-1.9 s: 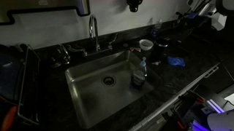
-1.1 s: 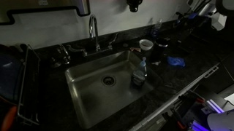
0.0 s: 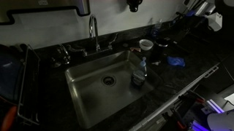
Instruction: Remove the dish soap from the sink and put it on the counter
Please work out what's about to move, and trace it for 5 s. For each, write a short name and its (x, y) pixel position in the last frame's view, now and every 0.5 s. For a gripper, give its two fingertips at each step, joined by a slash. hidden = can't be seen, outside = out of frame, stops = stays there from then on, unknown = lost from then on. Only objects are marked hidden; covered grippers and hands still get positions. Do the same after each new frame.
robot gripper: (175, 43)/(169, 36) (171, 52)/(163, 43) (162, 60)/(155, 53) (157, 71)/(149, 63) (154, 79)/(146, 70) (151, 79)/(144, 69) (148, 78)/(142, 68) (147, 77)/(141, 68) (145, 76)/(139, 68) stops

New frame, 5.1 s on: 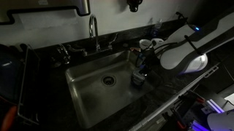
blue dish soap bottle: (139, 75) (139, 74) (138, 74) (138, 74) (137, 74) (135, 74) (134, 71) (133, 71) (132, 71) (131, 64) (131, 56)
robot gripper: (143, 75)/(139, 68) (140, 73)/(137, 70) (141, 76)/(136, 71) (140, 79)/(135, 72) (140, 80)/(135, 72) (136, 75)/(134, 71) (136, 71)/(133, 67) (135, 71)/(132, 67) (135, 72)/(132, 68) (133, 64)/(130, 61) (132, 55)/(130, 52)

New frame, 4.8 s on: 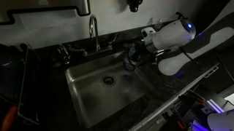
blue dish soap bottle: (130, 60) (132, 49) (134, 39) (139, 38) (145, 37) (149, 38) (151, 39) stops
robot gripper: (132, 60)/(129, 57) (133, 47)/(131, 44) (135, 35)/(132, 32) (141, 33)/(138, 30) (146, 30)/(143, 29) (150, 31)/(147, 29) (155, 33)/(149, 29) (159, 34)/(150, 28) (160, 33)/(150, 28) (159, 31)/(151, 26) (157, 27)/(152, 24)

